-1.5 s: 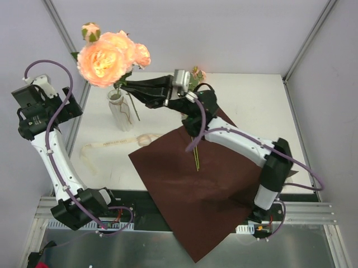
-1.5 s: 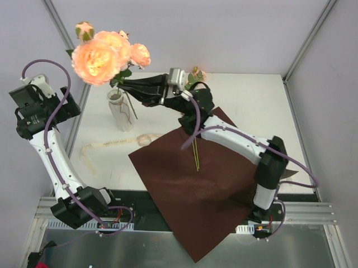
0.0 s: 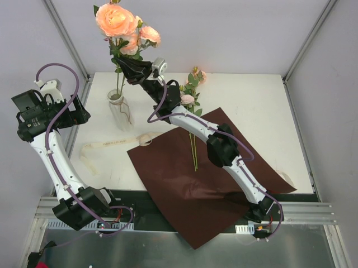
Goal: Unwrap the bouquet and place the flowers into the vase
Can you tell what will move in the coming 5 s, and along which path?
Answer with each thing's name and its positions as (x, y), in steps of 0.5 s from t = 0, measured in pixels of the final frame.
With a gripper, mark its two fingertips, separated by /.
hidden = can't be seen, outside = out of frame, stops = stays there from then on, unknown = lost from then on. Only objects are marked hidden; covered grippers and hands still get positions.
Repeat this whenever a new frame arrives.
peach rose stem: (118, 47) (107, 64) (96, 80) (105, 71) stops
pale pink rose stem: (190, 116) (190, 116) (190, 116) (188, 114) (184, 113) (184, 113) (194, 91) (209, 62) (178, 48) (109, 46) (107, 48)
robot's right gripper: (116, 56)/(117, 56) (109, 89)/(113, 84) (129, 103)/(137, 92) (178, 120)/(184, 117) (187, 131)/(194, 128) (186, 128)/(191, 126) (186, 126)/(186, 126) (192, 97)/(192, 97) (162, 73)/(162, 73) (113, 65)/(113, 65) (109, 64)/(109, 64)

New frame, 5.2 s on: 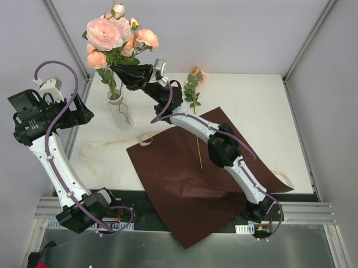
pale pink rose stem: (109, 49) (111, 51) (106, 76) (103, 92) stops
peach rose stem: (195, 100) (195, 100) (195, 100) (195, 100) (195, 100) (194, 100) (194, 100) (194, 100) (194, 100) (192, 111) (191, 124)
robot's left gripper: (71, 117)/(92, 113) (71, 117)/(92, 113) (72, 116)/(93, 113) (73, 116)/(94, 112) (68, 124)/(89, 116) (72, 132)/(93, 124) stops
robot's right gripper: (111, 64)/(112, 64) (114, 68)/(114, 68) (107, 98)/(110, 93) (137, 111)/(148, 99) (191, 121)/(208, 117) (198, 123)/(204, 122) (195, 124)/(204, 122) (191, 120)/(201, 119) (191, 121)/(196, 120) (193, 116)/(193, 116) (205, 71)/(206, 71)

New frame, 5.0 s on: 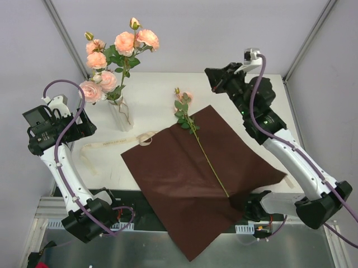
peach rose stem: (191, 125) (191, 125) (191, 125) (191, 125) (198, 98) (190, 47) (157, 39) (159, 38) (154, 42) (140, 49) (125, 56)
robot's left gripper: (74, 132)/(95, 126) (73, 132)/(95, 127) (73, 132)/(95, 127) (73, 132)/(95, 127) (72, 131)/(94, 126) (66, 128)/(87, 120) (71, 131)/(92, 125) stops
robot's right gripper: (206, 69)/(206, 69) (189, 123)/(198, 121) (191, 131)/(198, 129) (194, 133)/(196, 132) (195, 122)/(195, 122) (187, 65)/(187, 65) (133, 62)/(133, 62) (139, 52)/(139, 51) (132, 57)/(133, 57) (127, 70)/(127, 69) (118, 77)/(118, 76)

